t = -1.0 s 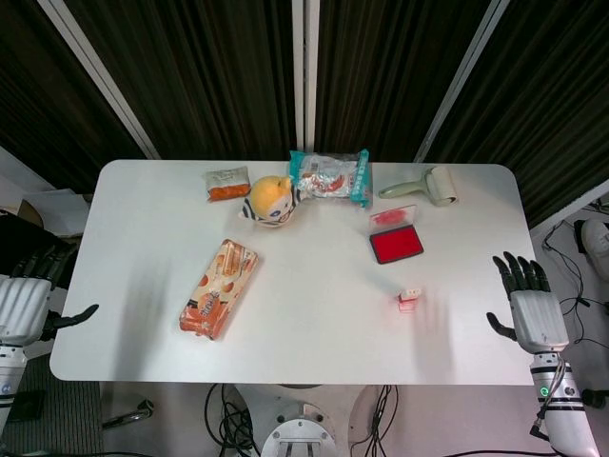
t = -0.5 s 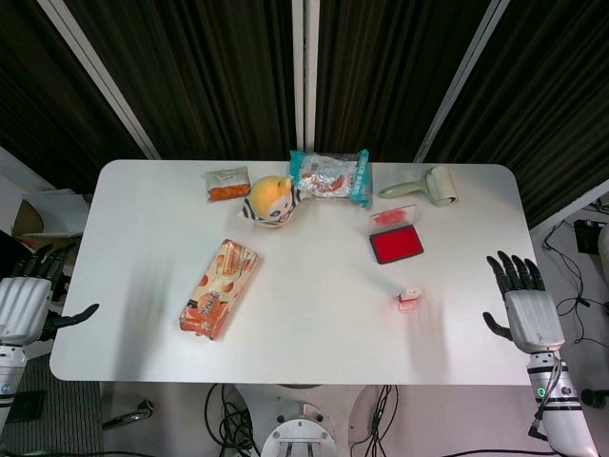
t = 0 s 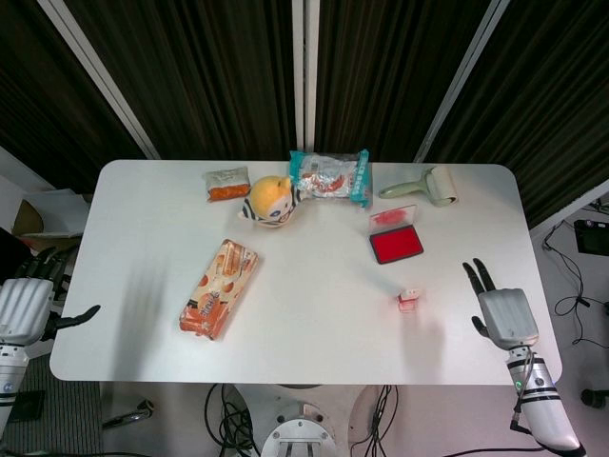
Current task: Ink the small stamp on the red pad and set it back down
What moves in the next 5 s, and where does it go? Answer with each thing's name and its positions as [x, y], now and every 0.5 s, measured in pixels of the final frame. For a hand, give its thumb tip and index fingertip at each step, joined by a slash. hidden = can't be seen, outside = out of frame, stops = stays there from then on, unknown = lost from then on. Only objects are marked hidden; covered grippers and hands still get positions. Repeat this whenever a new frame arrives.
small white stamp: [410, 295] [410, 295] [410, 295] [410, 295] [410, 295] [409, 294] [409, 273] [405, 246] [399, 242] stops
right robot hand: [474, 317]/[464, 264] [424, 306]/[411, 258] [415, 305]/[406, 274] [410, 303]/[404, 282] [407, 300]/[403, 288] [406, 299]/[403, 288] [406, 278]/[404, 267] [402, 252]/[398, 239] [396, 246]/[392, 234] stops

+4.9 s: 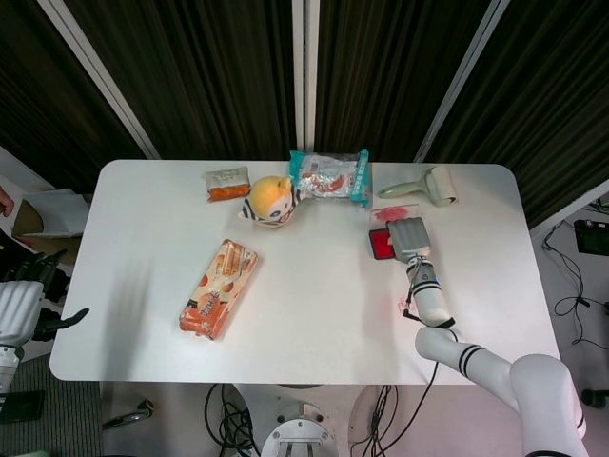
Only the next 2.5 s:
small white stamp: [397, 241] [398, 249] [414, 284] [411, 288] stops
right robot hand: [394, 246]/[390, 233] [395, 255]/[392, 244] [412, 290]/[409, 279] [410, 294]/[406, 282] [410, 297]/[401, 275] [412, 298]/[397, 263]

